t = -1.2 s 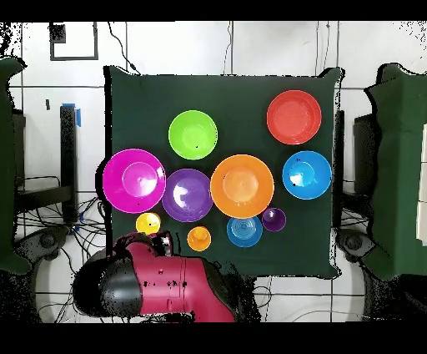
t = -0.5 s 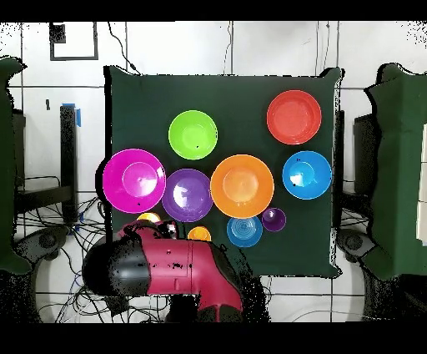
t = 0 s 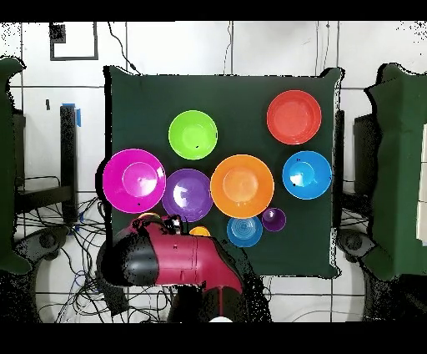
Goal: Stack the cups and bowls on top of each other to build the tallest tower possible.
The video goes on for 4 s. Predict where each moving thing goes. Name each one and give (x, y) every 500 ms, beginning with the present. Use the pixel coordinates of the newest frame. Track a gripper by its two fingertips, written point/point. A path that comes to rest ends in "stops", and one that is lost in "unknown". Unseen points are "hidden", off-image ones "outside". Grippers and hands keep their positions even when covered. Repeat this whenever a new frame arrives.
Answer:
gripper: (159, 217)/(174, 216) (163, 220)/(177, 218) (166, 219)/(180, 218) (169, 221)/(182, 219) (172, 222)/(185, 221) (173, 223)/(186, 221) (172, 223)/(185, 222) (172, 217)/(185, 215) (173, 209)/(186, 207)

